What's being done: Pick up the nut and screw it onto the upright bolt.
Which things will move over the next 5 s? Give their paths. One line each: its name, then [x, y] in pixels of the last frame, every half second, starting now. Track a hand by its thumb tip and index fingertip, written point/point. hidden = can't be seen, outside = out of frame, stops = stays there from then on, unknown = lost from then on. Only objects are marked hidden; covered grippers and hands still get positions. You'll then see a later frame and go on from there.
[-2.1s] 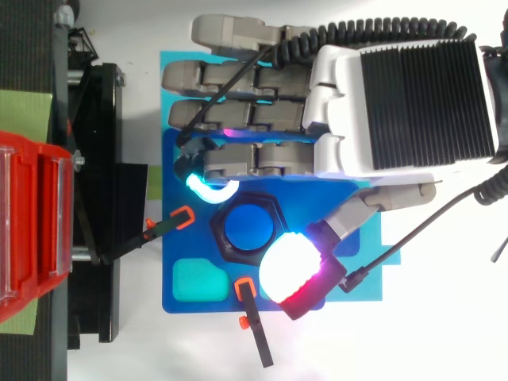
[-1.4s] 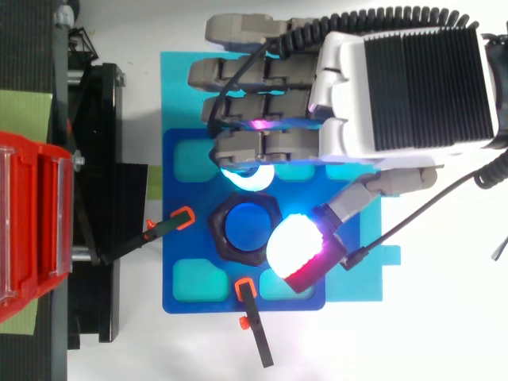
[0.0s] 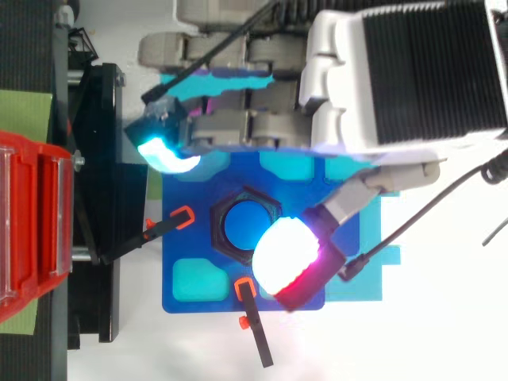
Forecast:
five-fingered robot hand: [275, 262]/[165, 156] [268, 308]/[171, 213] [270, 299]/[181, 209] [273, 285]/[196, 199] [278, 266]/[213, 185] [280, 258]/[236, 181] [283, 233]/[244, 161] [288, 230]/[189, 132] [283, 261]/[188, 166] [278, 292]/[187, 201] [281, 281]/[210, 198]

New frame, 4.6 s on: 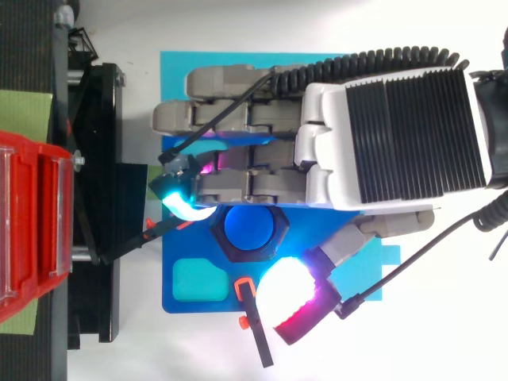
five-fingered robot hand: [277, 298]/[187, 208] [282, 277]/[215, 196] [287, 257]/[243, 184] [290, 244]/[257, 174] [285, 260]/[215, 170] [279, 287]/[177, 182] [280, 294]/[193, 204] [285, 276]/[210, 191] [287, 261]/[233, 181] [289, 249]/[245, 172] [288, 253]/[226, 163]

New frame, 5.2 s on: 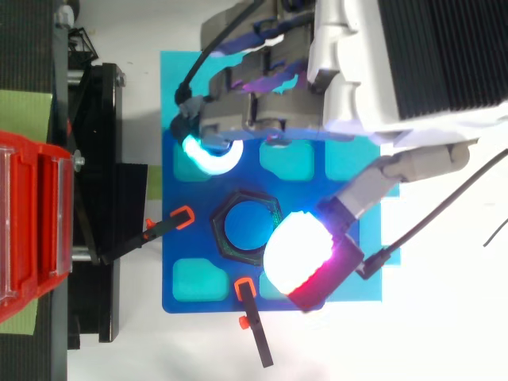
five-fingered robot hand: [287, 259]/[212, 159] [278, 287]/[187, 193] [269, 314]/[161, 227] [271, 307]/[178, 221] [272, 299]/[195, 214] [275, 286]/[199, 207] [278, 274]/[205, 199] [282, 263]/[214, 191] [290, 246]/[226, 177] [297, 229]/[231, 151] [304, 213]/[236, 126]

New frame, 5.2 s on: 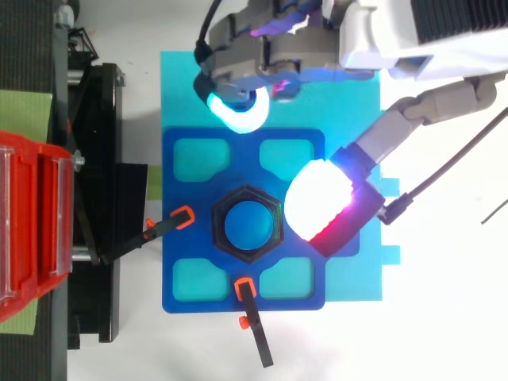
five-fingered robot hand: [306, 206]/[238, 116] [290, 265]/[192, 190] [284, 289]/[177, 221] [284, 290]/[182, 223] [284, 291]/[188, 225] [282, 292]/[188, 225] [284, 282]/[198, 211] [291, 254]/[226, 184] [297, 237]/[243, 168] [300, 232]/[218, 159] [287, 270]/[190, 196]

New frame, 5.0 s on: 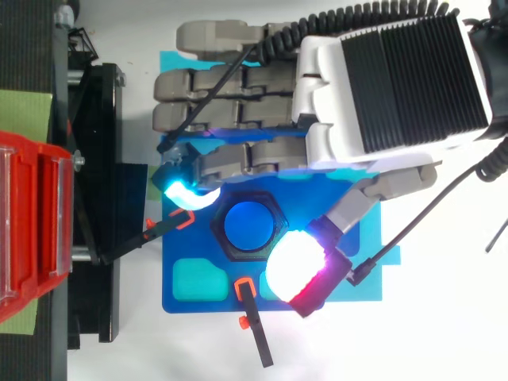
five-fingered robot hand: [287, 270]/[190, 196] [289, 264]/[208, 191] [291, 257]/[225, 185] [293, 248]/[246, 179] [299, 229]/[254, 164] [302, 227]/[216, 152] [292, 257]/[181, 179] [286, 281]/[190, 210] [288, 284]/[200, 215] [291, 274]/[208, 206] [295, 255]/[224, 188]

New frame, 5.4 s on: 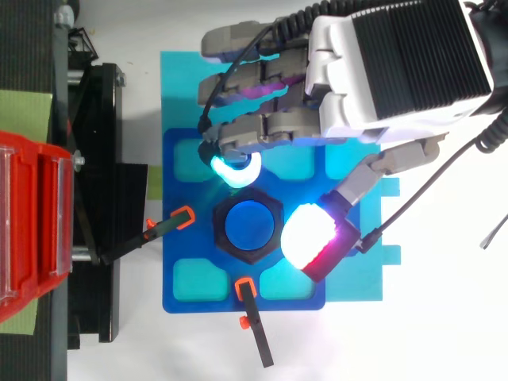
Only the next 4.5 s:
five-fingered robot hand: [299, 240]/[237, 173] [305, 222]/[245, 154] [304, 228]/[238, 156] [294, 272]/[208, 191] [284, 316]/[178, 226] [281, 326]/[172, 235] [282, 315]/[182, 226] [282, 304]/[190, 219] [278, 298]/[189, 216] [275, 294]/[188, 214]

